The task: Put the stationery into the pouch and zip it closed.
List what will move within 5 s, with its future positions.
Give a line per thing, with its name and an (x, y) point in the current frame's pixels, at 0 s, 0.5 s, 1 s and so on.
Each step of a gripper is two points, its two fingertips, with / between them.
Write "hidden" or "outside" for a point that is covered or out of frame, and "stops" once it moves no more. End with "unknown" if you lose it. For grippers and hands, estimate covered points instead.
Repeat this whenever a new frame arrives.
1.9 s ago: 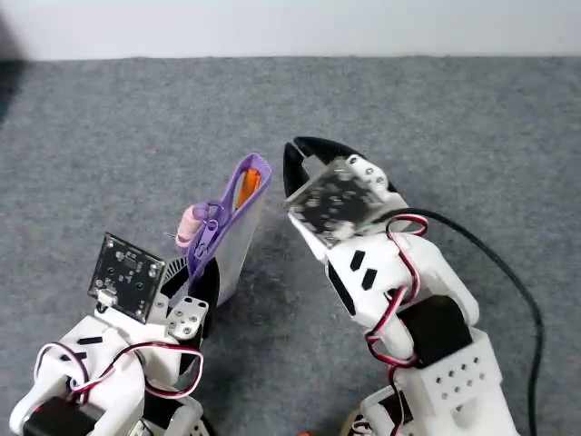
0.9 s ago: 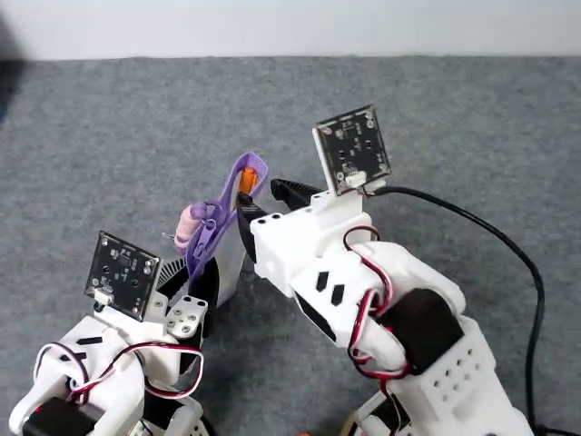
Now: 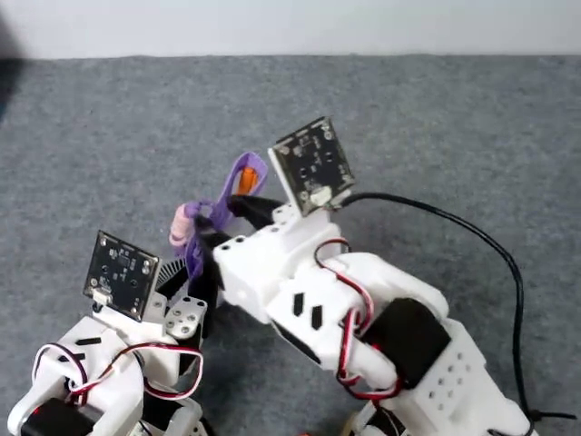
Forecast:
translucent pouch with purple zipper: (225, 232) (224, 232) (226, 235) (232, 237) (232, 234) (228, 230) (227, 230) (225, 230) (227, 227) (231, 224) (235, 221)
right gripper: (197, 216)/(228, 199) (188, 215)/(219, 196) (190, 217)/(225, 195) (202, 221)/(239, 200) (223, 195)/(241, 186) (266, 141)/(272, 135) (244, 170)/(287, 150) (203, 190)/(246, 171) (214, 168)/(244, 154) (238, 136)/(256, 129) (253, 120)/(267, 115)

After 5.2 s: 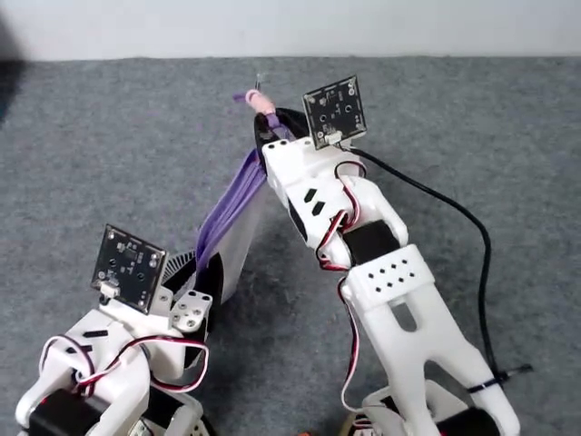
translucent pouch with purple zipper: (237, 220) (244, 213) (267, 199) (294, 193) (303, 210) stops
orange and black marker: hidden hidden (296, 199) (320, 207) (331, 230) stops
green and white glue stick: hidden hidden (224, 239) (242, 210) (252, 214) stops
left gripper: (200, 249)/(219, 253) (193, 247)/(217, 251) (162, 243)/(203, 245) (107, 243)/(169, 233) (98, 252)/(143, 241) (129, 255)/(140, 253) (147, 269)/(153, 268) (152, 278)/(158, 277) (155, 284)/(161, 283) stops
right gripper: (259, 114)/(271, 110) (280, 108)/(295, 103) (343, 109)/(361, 107) (382, 151)/(398, 151) (394, 189)/(410, 188) (399, 253)/(408, 250) (389, 290)/(396, 285) (384, 306)/(391, 301) (380, 318)/(387, 314) stops

